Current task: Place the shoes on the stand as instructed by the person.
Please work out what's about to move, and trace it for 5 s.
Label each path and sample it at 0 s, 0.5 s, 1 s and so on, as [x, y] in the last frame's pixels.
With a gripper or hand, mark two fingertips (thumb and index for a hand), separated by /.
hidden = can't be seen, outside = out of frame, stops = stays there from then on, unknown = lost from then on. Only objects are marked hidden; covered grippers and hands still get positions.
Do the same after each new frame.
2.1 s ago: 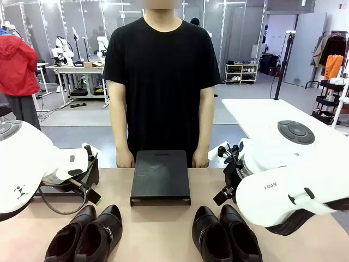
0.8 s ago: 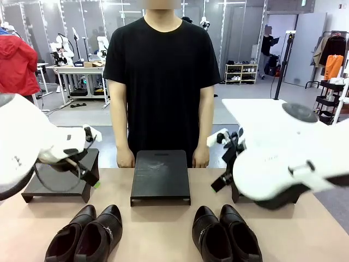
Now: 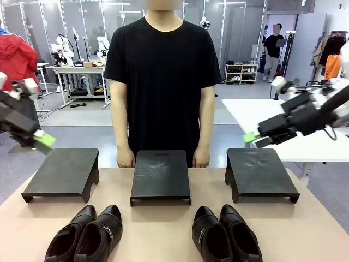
hand on the left: [134, 166]/[130, 169] [134, 166]/[130, 169] [135, 166]/[131, 169] [135, 166]/[132, 168] [137, 165]/[134, 168] [142, 165]/[137, 168] [139, 166]/[135, 170] [129, 167]/[125, 172] [129, 167]/[125, 172] [139, 165]/[135, 169] [149, 163]/[145, 167]
hand on the right: [194, 166]/[197, 169] [194, 166]/[198, 169] [194, 166]/[198, 169] [194, 166]/[198, 168] [199, 160]/[203, 163] [217, 132]/[220, 136] [227, 125]/[233, 133] [225, 130]/[236, 139] [225, 127]/[236, 136] [230, 127]/[240, 137] [235, 128]/[245, 138]
robot's left gripper: [52, 145]/[51, 152] outside outside outside stops
robot's right gripper: [256, 147]/[246, 140] [316, 154]/[319, 136] outside outside stops

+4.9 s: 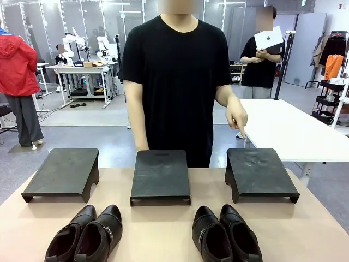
hand on the left: [148, 163]/[144, 167] [153, 162]/[149, 166] [144, 163]/[139, 168] [137, 165]/[134, 169] stops
hand on the right: [234, 128]/[244, 138] [238, 128]/[249, 138] [234, 127]/[243, 137] [230, 126]/[240, 135] [228, 126]/[239, 135] stops
robot's right gripper: outside outside outside [308, 172]/[294, 157] [276, 197]/[251, 184] [249, 213]/[219, 207] [247, 231]/[215, 228] [246, 244]/[215, 243] [228, 257]/[225, 257] [232, 261]/[228, 261] [233, 261]/[229, 261]

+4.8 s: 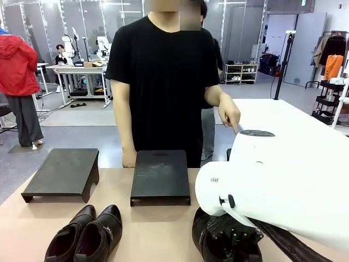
pair of black leather shoes: [227, 237] [229, 236] [238, 231] [252, 221] [253, 223] [256, 219] [270, 192] [271, 173] [268, 159] [261, 159] [258, 159]
hand on the right: [226, 125]/[237, 134] [226, 125]/[237, 134] [226, 124]/[237, 134] [226, 124]/[236, 133] [225, 123]/[236, 132] [225, 123]/[236, 133] [223, 122]/[234, 130] [222, 118]/[233, 126] [222, 115]/[233, 122] stops
robot's right gripper: [233, 261]/[229, 261] [233, 261]/[229, 261] [245, 245]/[241, 245] [261, 231]/[257, 231] [260, 234]/[257, 235] [265, 228]/[262, 228] [283, 198]/[280, 198] [285, 178]/[282, 178] [276, 167]/[273, 167] [268, 166]/[265, 166] [263, 166]/[261, 166]

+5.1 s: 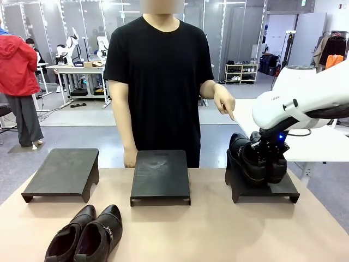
hand on the left: [139, 165]/[135, 168] [138, 164]/[134, 168] [138, 165]/[134, 168] [138, 165]/[134, 168] [139, 165]/[135, 168] [141, 164]/[136, 168] [145, 163]/[140, 167] [151, 162]/[147, 166] [158, 162]/[153, 166] [151, 161]/[146, 166] [142, 160]/[137, 165]
hand on the right: [223, 113]/[233, 120] [224, 115]/[235, 122] [225, 116]/[236, 123] [226, 117]/[237, 124] [225, 118]/[235, 125] [224, 119]/[232, 125] [212, 146]/[217, 149] [218, 154]/[222, 156] [215, 165]/[219, 168] [214, 165]/[218, 168] [204, 166]/[208, 168]
robot's right gripper: [263, 166]/[261, 166] [262, 171]/[260, 170] [262, 172]/[259, 171] [270, 171]/[252, 170] [274, 166]/[251, 165] [277, 164]/[253, 162] [277, 164]/[253, 162] [277, 164]/[253, 162] [277, 162]/[253, 160] [291, 151]/[265, 145] [322, 173]/[300, 158]

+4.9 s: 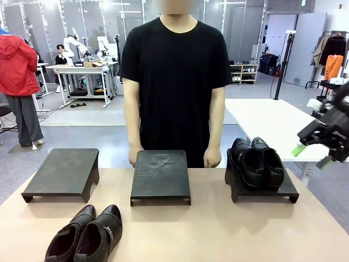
hand on the left: [143, 162]/[137, 166] [140, 153]/[136, 160] [117, 111]/[121, 117] [126, 120]/[130, 129] [134, 129]/[140, 141] [143, 133]/[147, 148] [149, 129]/[150, 145] [154, 128]/[154, 143] [156, 128]/[157, 143] [157, 127]/[159, 142] [158, 125]/[160, 140]
hand on the right: [205, 166]/[209, 168] [198, 165]/[202, 166] [187, 158]/[191, 162] [190, 159]/[194, 162] [193, 159]/[197, 162] [199, 161]/[203, 164] [209, 165]/[212, 168] [213, 166]/[217, 168] [213, 166]/[217, 168] [211, 166]/[216, 168] [209, 166]/[213, 168]
robot's left gripper: outside outside outside outside outside outside outside outside [14, 172]/[4, 187] [54, 195]/[34, 203] [74, 210]/[48, 214]
robot's right gripper: [315, 168]/[292, 155] outside/[348, 160] outside outside stops

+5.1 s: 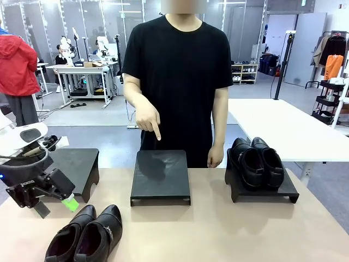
pair of black leather shoes: [85, 237] [85, 237] [85, 237] [85, 237] [85, 237] [85, 237] [85, 237] [85, 237] [85, 237] [83, 234] [77, 226]
robot's left gripper: [75, 209]/[49, 214] [75, 209]/[49, 214] [78, 213]/[51, 218] [83, 226]/[52, 233] [89, 234]/[59, 240] [94, 236]/[63, 241] [94, 244]/[65, 248] [87, 253]/[78, 254] [84, 251]/[79, 251] [83, 248]/[80, 248] [74, 227]/[71, 228]

